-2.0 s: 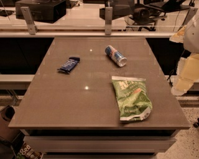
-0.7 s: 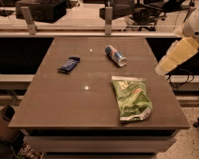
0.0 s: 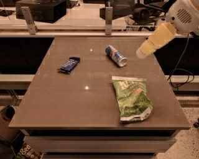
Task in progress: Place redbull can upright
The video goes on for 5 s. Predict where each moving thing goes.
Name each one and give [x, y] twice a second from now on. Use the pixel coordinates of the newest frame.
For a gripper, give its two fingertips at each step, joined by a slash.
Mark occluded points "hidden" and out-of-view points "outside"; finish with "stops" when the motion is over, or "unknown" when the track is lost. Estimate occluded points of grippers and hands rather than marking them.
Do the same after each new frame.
robot gripper: [139, 55]/[168, 25] [132, 46]/[165, 25] [124, 38]/[163, 24] [119, 36]/[159, 24] [117, 34]/[154, 24] [108, 33]/[142, 24] [104, 34]/[137, 27] [103, 39]/[137, 31] [104, 43]/[139, 36] [103, 45]/[139, 38] [103, 46]/[138, 39]

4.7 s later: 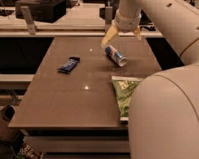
robot gripper: [103, 46]/[140, 39] [103, 47]/[137, 39] [102, 47]/[135, 39] [99, 50]/[132, 42] [99, 53]/[130, 45] [99, 56]/[130, 48] [100, 55]/[130, 47] [100, 55]/[130, 46] [100, 56]/[129, 47] [101, 56]/[129, 48] [101, 57]/[129, 49]

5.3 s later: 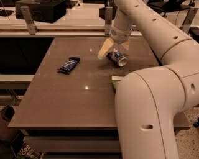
Red Bull can: [116, 56] [116, 56] [115, 56] [114, 56] [115, 56] [118, 56] [124, 56] [131, 54] [138, 51] [143, 46] [146, 40]
robot gripper: [100, 57]/[127, 49] [103, 59]/[122, 51] [104, 59]/[119, 52] [105, 59]/[117, 52] [107, 58]/[118, 51] [110, 57]/[121, 51] [115, 57]/[126, 50] [122, 54]/[133, 48] [130, 50]/[139, 45] [134, 44]/[143, 40] [138, 39]/[146, 34]

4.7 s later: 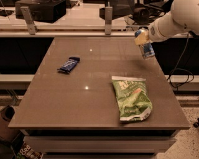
Red Bull can: [145, 44] [147, 38] [146, 33] [142, 28] [139, 24] [132, 25] [127, 28] [124, 33] [124, 37] [125, 40] [127, 42]
robot gripper: [136, 42]/[144, 38] [139, 37]/[146, 33] [138, 33]/[145, 28] [135, 28]/[141, 23] [131, 24]/[138, 19] [125, 26]/[131, 19] [121, 30]/[127, 22] [118, 35]/[125, 27] [118, 39]/[125, 31] [119, 41]/[126, 34] [122, 42]/[129, 35]

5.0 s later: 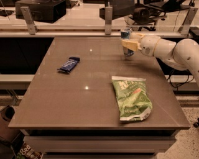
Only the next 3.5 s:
robot gripper: [122, 42]/[129, 35] [123, 43]/[130, 36] [123, 43]/[130, 37] [122, 44]/[129, 38] [121, 45]/[128, 38] [120, 45]/[127, 38] [120, 44]/[127, 38] [116, 46]/[128, 36]

